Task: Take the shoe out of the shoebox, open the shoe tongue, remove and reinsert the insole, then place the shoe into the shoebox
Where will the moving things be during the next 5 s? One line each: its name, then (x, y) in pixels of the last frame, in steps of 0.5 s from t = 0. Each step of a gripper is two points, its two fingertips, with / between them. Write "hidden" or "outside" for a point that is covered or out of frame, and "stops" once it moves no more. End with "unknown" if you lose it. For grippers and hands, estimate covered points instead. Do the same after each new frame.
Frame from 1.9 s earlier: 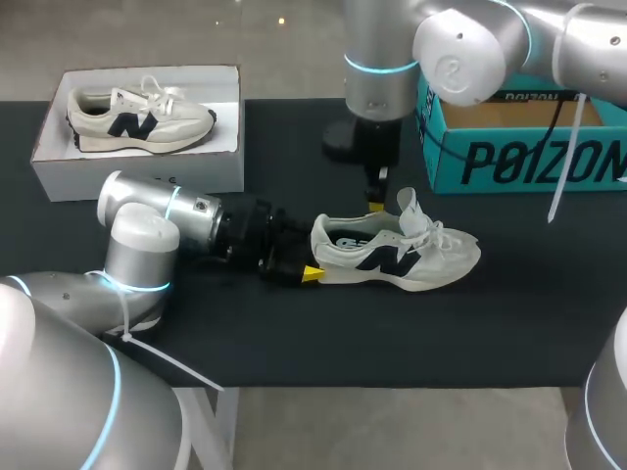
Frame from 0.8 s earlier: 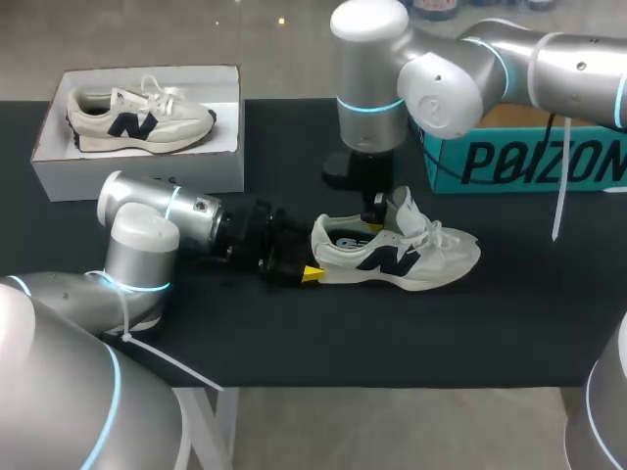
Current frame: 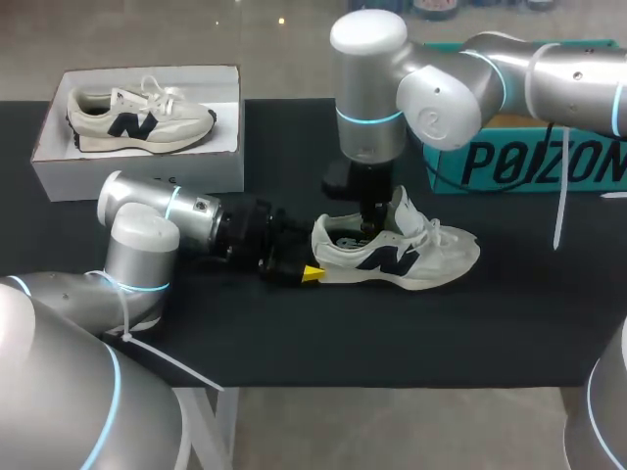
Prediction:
black insole with blue underside: (394, 256) (394, 258) (395, 260) (395, 261) (395, 260) (395, 251) (395, 239) (381, 232) (366, 225) stops
robot's right gripper: (376, 247)/(379, 234) (375, 261)/(380, 245) (375, 269)/(377, 263) (375, 268)/(375, 266) (371, 252)/(372, 250) (383, 229)/(383, 228) (392, 217)/(393, 216) (378, 214)/(378, 213) (350, 206)/(350, 205) (352, 206)/(358, 194) (360, 202)/(365, 190)

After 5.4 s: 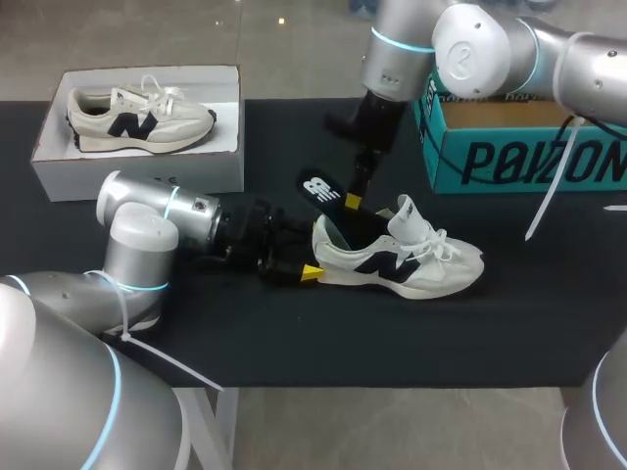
black insole with blue underside: (363, 222) (363, 222) (355, 212) (345, 170) (359, 96) (369, 78) (375, 80) (380, 83) (393, 80) stops
robot's right gripper: (352, 207)/(357, 196) (350, 213)/(353, 206) (350, 203)/(350, 202) (339, 159)/(339, 158) (352, 68)/(352, 68) (365, 56)/(366, 56) (363, 58)/(364, 57) (379, 55)/(380, 55) (396, 47)/(397, 47) (401, 43)/(401, 43) (401, 43)/(401, 43)

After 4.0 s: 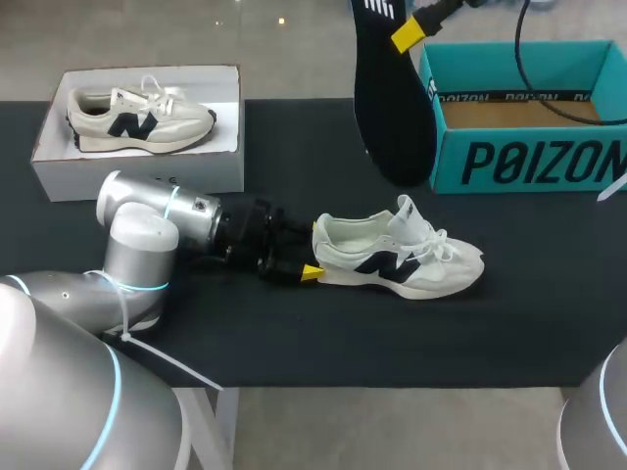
black insole with blue underside: (393, 80) (395, 79) (396, 77) (398, 76) (398, 76) (398, 76) (398, 76) (412, 72) (428, 70) stops
robot's left gripper: (328, 244)/(323, 273) (328, 244)/(323, 273) (328, 244)/(322, 274) (315, 248)/(310, 284) (299, 234)/(295, 273) (299, 226)/(292, 263) (305, 217)/(298, 251) (307, 218)/(300, 253) (307, 218)/(300, 253) (332, 207)/(323, 244) (360, 205)/(351, 241)
robot's right gripper: (396, 47)/(397, 47) (401, 43)/(401, 43) (401, 43)/(401, 43) (401, 43)/(401, 43) (401, 43)/(401, 43) (401, 43)/(401, 43) (401, 43)/(401, 43) (419, 35)/(419, 35) (435, 37)/(436, 37) stops

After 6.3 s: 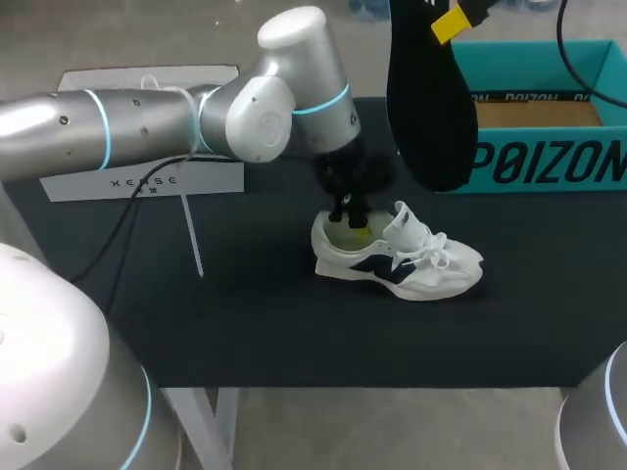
white sneaker with black logo: (395, 256) (384, 245) (383, 264) (387, 272) stops
robot's left gripper: (367, 234)/(367, 236) (369, 212)/(368, 213) (386, 230)/(384, 230) (399, 242)/(397, 242) (406, 249)/(399, 250) (434, 219)/(393, 229) (395, 171)/(351, 195) (350, 167)/(313, 203) (337, 159)/(320, 205) (353, 150)/(346, 198) (393, 141)/(385, 189)

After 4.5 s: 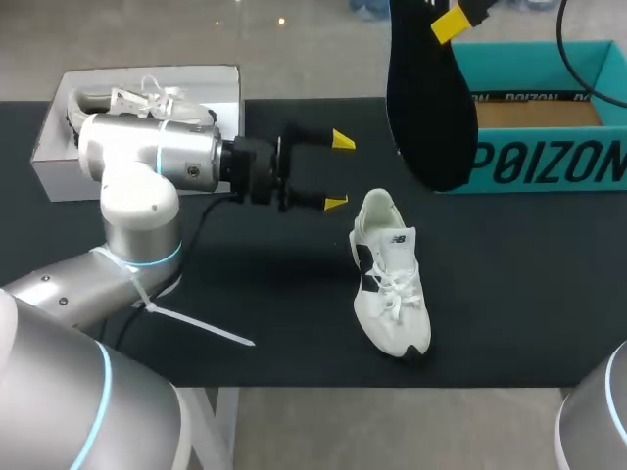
black insole with blue underside: (430, 74) (430, 74) (433, 77) (468, 93) (501, 126) (470, 163) (438, 163) (419, 161) (418, 158) (418, 161) (417, 164)
robot's left gripper: (353, 150)/(346, 198) (393, 141)/(385, 189) (400, 137)/(392, 184) (400, 137)/(392, 184) (400, 137)/(392, 184) (401, 138)/(392, 184) (397, 144)/(387, 188) (410, 139)/(398, 182) (409, 155)/(405, 169) (408, 159)/(406, 168) (405, 165)/(404, 167)
robot's right gripper: (436, 37)/(436, 37) (436, 37)/(436, 37) (436, 37)/(436, 37) (485, 42)/(486, 42) (512, 112)/(512, 112) (474, 143)/(475, 143) (442, 135)/(443, 135) (415, 134)/(415, 134) (417, 131)/(417, 131) (415, 135)/(415, 135) (416, 139)/(416, 139)

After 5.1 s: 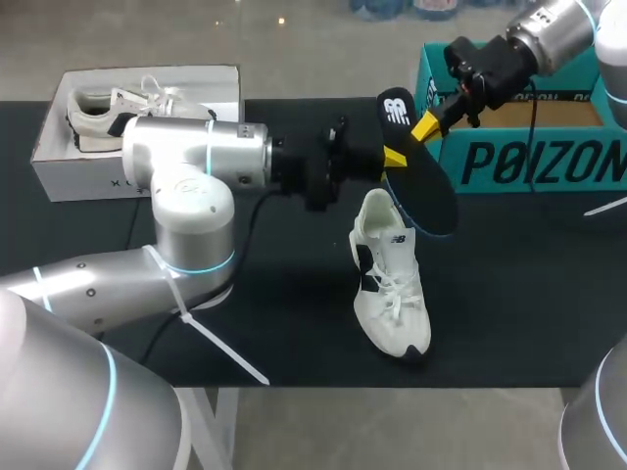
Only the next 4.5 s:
black insole with blue underside: (416, 164) (412, 168) (408, 171) (408, 174) (408, 174) (406, 171) (398, 163) (391, 155) (388, 150) (386, 147)
robot's left gripper: (405, 165)/(404, 167) (393, 172)/(392, 174) (393, 165)/(392, 167) (398, 165)/(397, 167) (397, 165)/(397, 167) (395, 163)/(394, 165) (386, 156)/(386, 159) (383, 152)/(382, 155) (382, 146)/(382, 149) (378, 146)/(378, 148)
robot's right gripper: (416, 138)/(416, 140) (450, 117)/(460, 135) (469, 103)/(496, 114) (461, 121)/(505, 112) stops

